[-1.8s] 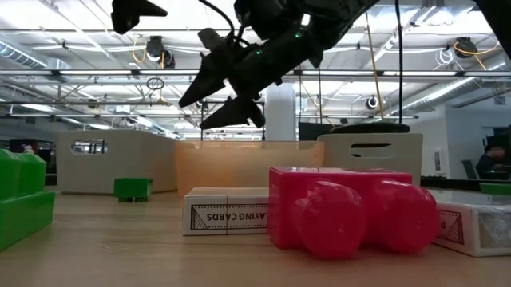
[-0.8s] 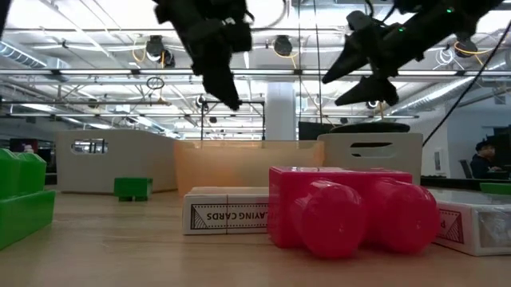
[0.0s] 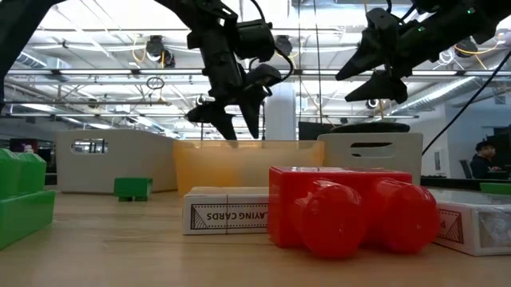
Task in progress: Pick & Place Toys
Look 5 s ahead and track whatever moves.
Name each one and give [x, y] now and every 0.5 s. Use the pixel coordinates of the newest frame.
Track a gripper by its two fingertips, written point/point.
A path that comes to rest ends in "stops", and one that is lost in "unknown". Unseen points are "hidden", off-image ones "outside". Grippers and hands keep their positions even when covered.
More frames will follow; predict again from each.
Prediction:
yellow toy block: hidden hidden hidden hidden hidden hidden hidden hidden hidden [305, 18] [319, 3]
robot's left gripper: [236, 147]/[255, 138] [230, 151]/[237, 146] [230, 153]/[237, 147] [223, 169]/[230, 164] [217, 179]/[222, 182] [212, 189]/[216, 192] [216, 175]/[219, 175] [261, 75]/[266, 75] [284, 49]/[286, 50] [312, 18]/[319, 14] outside
robot's right gripper: [336, 74]/[345, 94] [336, 74]/[345, 95] [336, 75]/[346, 95] [337, 75]/[346, 96] [337, 76]/[346, 96] [339, 82]/[348, 102] [338, 80]/[347, 101] [321, 41]/[327, 72] [299, 31]/[302, 65] [300, 0]/[296, 36] outside/[299, 1]

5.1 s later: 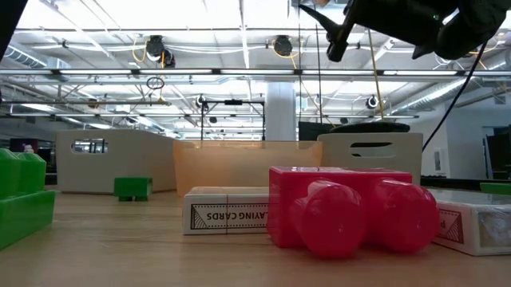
yellow toy block: [320, 1] [318, 0] [317, 1] [317, 2] [313, 6] [304, 16] [295, 26] [296, 27] [297, 28] [298, 28] [282, 39]
robot's left gripper: outside outside outside outside outside [288, 1]/outside [291, 28]/[296, 0] [291, 34]/[296, 6] [293, 25]/[294, 13] [294, 23]/[295, 11] [288, 29]/[289, 19]
robot's right gripper: outside outside outside outside outside/[297, 15] [284, 8]/[282, 24] [284, 8]/[282, 23] [284, 9]/[283, 25] [285, 10]/[283, 25] [284, 9]/[283, 26] [287, 2]/[283, 31]

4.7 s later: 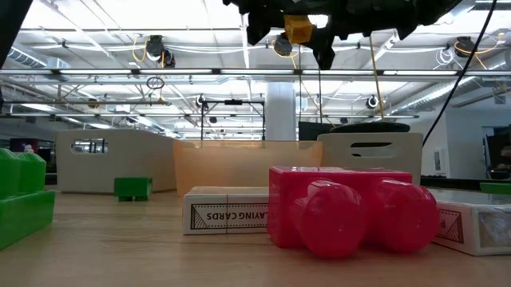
yellow toy block: [299, 28] [271, 46] [244, 65] [240, 102] [235, 140] hidden hidden [221, 147] [221, 147] hidden hidden
robot's left gripper: [295, 23]/[296, 11] [280, 35]/[281, 25] [247, 59]/[248, 52] [242, 98]/[244, 92] [237, 138]/[241, 134] [233, 147]/[238, 145] [220, 149]/[223, 147] [220, 144]/[220, 143] [222, 144]/[221, 143] [220, 156]/[218, 156] [219, 162]/[218, 163]
robot's right gripper: [285, 5]/[282, 28] [289, 14]/[286, 43] [297, 28]/[293, 56] [314, 39]/[312, 68] [315, 42]/[314, 71] [315, 44]/[314, 72] [313, 46]/[313, 73] [311, 49]/[313, 76] [311, 49]/[313, 76] [311, 53]/[313, 78] [311, 54]/[314, 80]

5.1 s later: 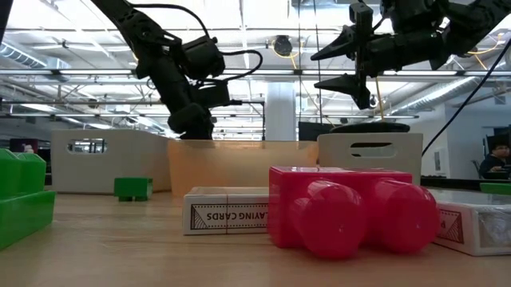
robot's left gripper: [219, 162]/[218, 163] [221, 159]/[221, 159] [244, 84]/[249, 80] [251, 35]/[259, 26] [252, 47]/[259, 37] [258, 31]/[266, 14] [247, 25]/[252, 13] [226, 24]/[228, 9] [221, 20]/[220, 5] stops
robot's right gripper: [311, 54]/[314, 80] [311, 54]/[314, 80] [311, 54]/[313, 79] [309, 48]/[312, 72] [305, 23]/[305, 47] [286, 45]/[285, 64] [262, 103]/[264, 112] [250, 144]/[255, 149] [257, 157]/[262, 160] [262, 168]/[267, 170] [261, 167]/[264, 168]

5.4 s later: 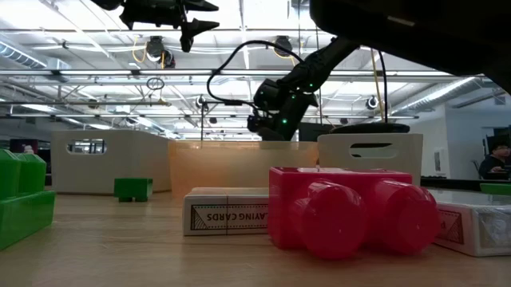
green toy block: hidden hidden hidden [258, 101] [247, 36] hidden hidden hidden hidden hidden hidden
robot's left gripper: [220, 23]/[219, 8] [220, 24]/[219, 8] [220, 24]/[219, 8] [220, 24]/[220, 9] [229, 18]/[227, 2] outside outside outside outside outside outside
robot's right gripper: [262, 173]/[265, 174] [264, 174]/[265, 175] [265, 160]/[266, 160] [257, 91]/[258, 92] [249, 22]/[249, 28] outside outside outside outside outside outside

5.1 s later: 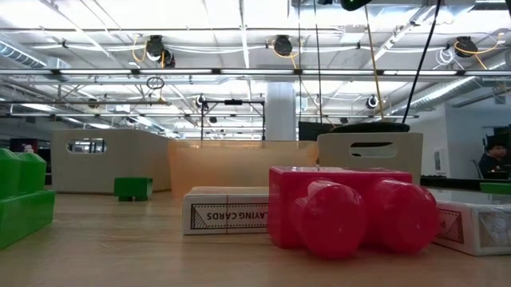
green toy block: hidden hidden hidden hidden hidden hidden hidden [264, 27] [241, 89] [236, 134] [244, 145]
robot's left gripper: outside outside outside outside outside outside outside [264, 22]/[267, 13] [246, 85]/[250, 79] [236, 129]/[237, 125] [246, 145]/[246, 143]
robot's right gripper: outside outside outside outside outside outside outside outside [329, 8]/[326, 21] [348, 46]/[346, 59] [349, 55]/[347, 67]

